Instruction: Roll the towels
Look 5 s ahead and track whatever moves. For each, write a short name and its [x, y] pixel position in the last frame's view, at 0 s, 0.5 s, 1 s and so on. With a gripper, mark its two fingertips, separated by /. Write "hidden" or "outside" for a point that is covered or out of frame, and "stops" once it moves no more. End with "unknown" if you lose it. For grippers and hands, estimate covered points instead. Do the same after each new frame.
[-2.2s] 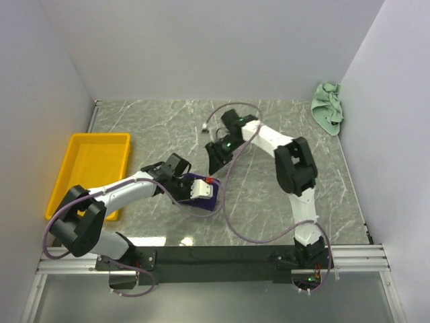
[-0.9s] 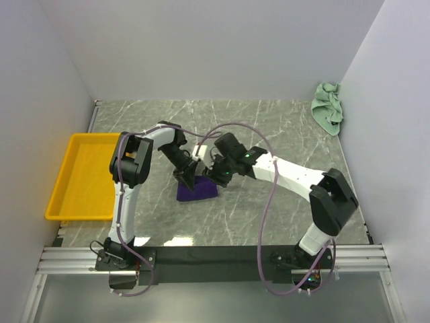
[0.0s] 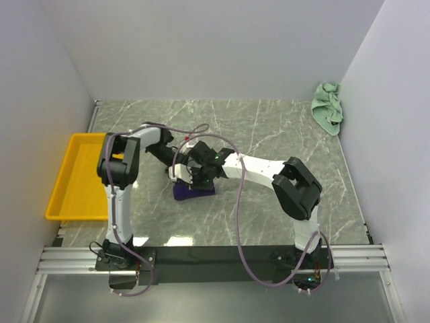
purple towel: [194, 189] [195, 188] [195, 188] [196, 187] [198, 185] [200, 181] [199, 177] [194, 177] [179, 171] [141, 158] [104, 157]
robot's left gripper: [185, 186]/[188, 186] [152, 157]/[157, 160] [172, 181]/[174, 200] [193, 188]/[191, 205] [197, 181]/[195, 196] [199, 183]/[198, 191] [198, 179]/[199, 186] [189, 176]/[194, 181] [181, 175]/[186, 178] [128, 152]/[134, 152] [100, 160]/[106, 157]
robot's right gripper: [199, 189]/[199, 189] [200, 189]/[200, 189] [200, 189]/[200, 189] [200, 189]/[200, 189] [201, 188]/[201, 188] [203, 184]/[207, 183] [230, 158]/[242, 155] [246, 153]/[259, 151] [246, 147]/[260, 145] stops

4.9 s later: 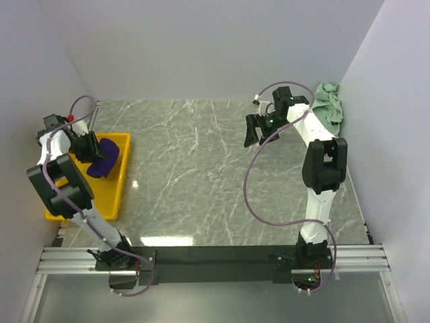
purple towel: [103, 158] [108, 153] [115, 152] [117, 152] stops
green panda towel: [327, 108] [327, 108] [327, 108] [327, 108] [327, 108] [327, 108] [327, 108] [327, 108] [327, 107] [300, 116] [233, 144]
robot's left gripper: [100, 160]/[106, 157] [105, 156]/[111, 153] [113, 154]/[119, 151] [116, 155]/[124, 150] [111, 156]/[124, 148] [100, 116]/[122, 116] [108, 90]/[132, 95] [112, 96]/[135, 100] [113, 99]/[135, 103] [125, 107]/[145, 110] [134, 117]/[151, 117]
robot's right gripper: [245, 146]/[259, 145] [246, 152]/[260, 151] [246, 152]/[260, 151] [246, 152]/[260, 151] [246, 152]/[260, 151] [262, 140]/[278, 138] [314, 120]/[331, 116] [332, 124]/[345, 115] [341, 113]/[341, 113] [295, 105]/[295, 105] [204, 157]/[210, 146]

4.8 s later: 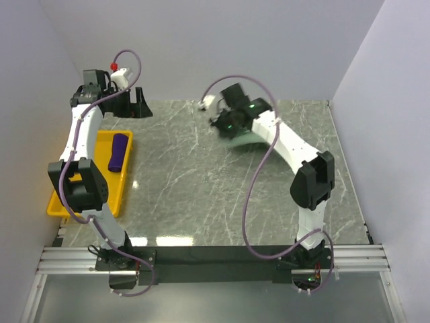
green panda towel: [245, 135] [211, 163] [211, 163] [211, 162] [212, 162] [215, 162] [219, 155] [215, 153] [211, 158] [208, 169] [207, 170]
robot's left gripper: [134, 113]/[152, 114] [143, 132]/[155, 134] [177, 186]/[181, 198] [180, 189]/[183, 205] [188, 191]/[191, 208] [193, 193]/[193, 193] [182, 143]/[182, 143] [156, 113]/[156, 113] [161, 178]/[161, 178] [141, 161]/[149, 163] [141, 143]/[149, 145]
robot's right gripper: [222, 136]/[222, 136] [230, 151]/[235, 145] [252, 172]/[257, 170] [250, 178]/[258, 175] [253, 178]/[253, 178] [258, 179]/[258, 179] [266, 153]/[266, 153] [278, 115]/[278, 115] [278, 178]/[278, 178] [284, 165]/[290, 163] [272, 140]/[277, 138]

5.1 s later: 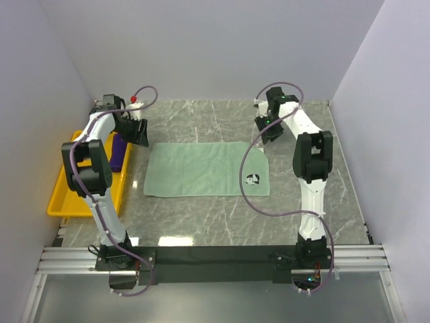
green panda towel: [207, 170] [207, 170] [206, 170] [203, 171] [202, 171] [205, 170] [208, 168] [211, 167] [212, 166] [215, 167] [216, 168]
robot's left gripper: [140, 143]/[149, 145] [140, 142]/[149, 144] [140, 145]/[149, 147] [139, 145]/[148, 147] [138, 143]/[148, 145] [138, 143]/[148, 145] [139, 143]/[148, 145] [143, 145]/[151, 147] [152, 145]/[157, 146] [157, 145]/[161, 146] [158, 141]/[163, 142]
robot's right gripper: [264, 144]/[270, 141] [256, 153]/[257, 152] [251, 154]/[251, 154] [237, 174]/[241, 170] [239, 174]/[244, 171] [244, 174]/[244, 174] [262, 145]/[262, 145] [266, 138]/[271, 136] [266, 152]/[267, 152] [269, 176]/[269, 176] [268, 159]/[269, 159]

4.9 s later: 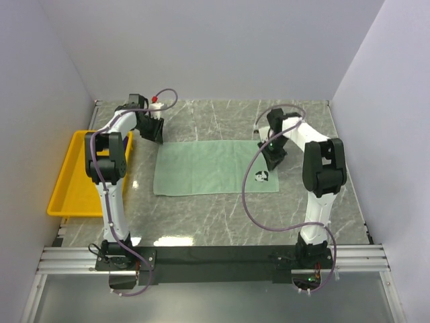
robot's left gripper: [158, 141]/[163, 143] [158, 138]/[164, 140] [159, 139]/[165, 141] [159, 141]/[166, 144] [158, 143]/[166, 145] [161, 143]/[167, 145] [167, 140]/[167, 140] [163, 138]/[163, 138] [159, 163]/[159, 163] [158, 165]/[158, 165] [156, 175]/[156, 175]
robot's right gripper: [270, 170]/[271, 170] [268, 138]/[272, 136] [268, 143]/[272, 141] [266, 142]/[270, 141] [268, 142]/[268, 142] [267, 143]/[267, 143] [270, 142]/[270, 142] [275, 135]/[275, 135] [274, 165]/[274, 165] [273, 162]/[273, 162] [275, 174]/[275, 174]

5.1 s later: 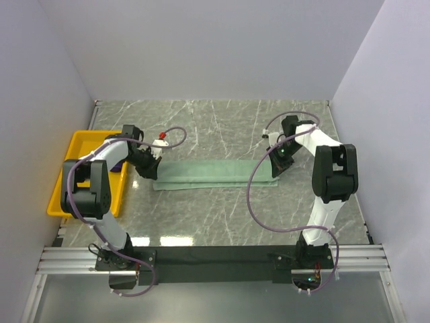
robot's left gripper: [156, 178]/[156, 178] [157, 179]/[157, 179] [155, 176]/[155, 176] [155, 169]/[155, 169] [154, 166]/[154, 166] [156, 174]/[156, 174] [156, 175]/[156, 175] [153, 178]/[156, 182] [152, 173]/[155, 177] [156, 182]/[158, 183] [159, 167]/[162, 169]
robot's right gripper: [274, 176]/[274, 176] [273, 177]/[273, 177] [273, 170]/[273, 170] [272, 154]/[272, 154] [273, 158]/[273, 158] [273, 163]/[273, 163] [274, 165]/[274, 165] [274, 168]/[278, 166] [274, 163]/[278, 161] [274, 182]/[279, 180] [270, 165]/[276, 163]

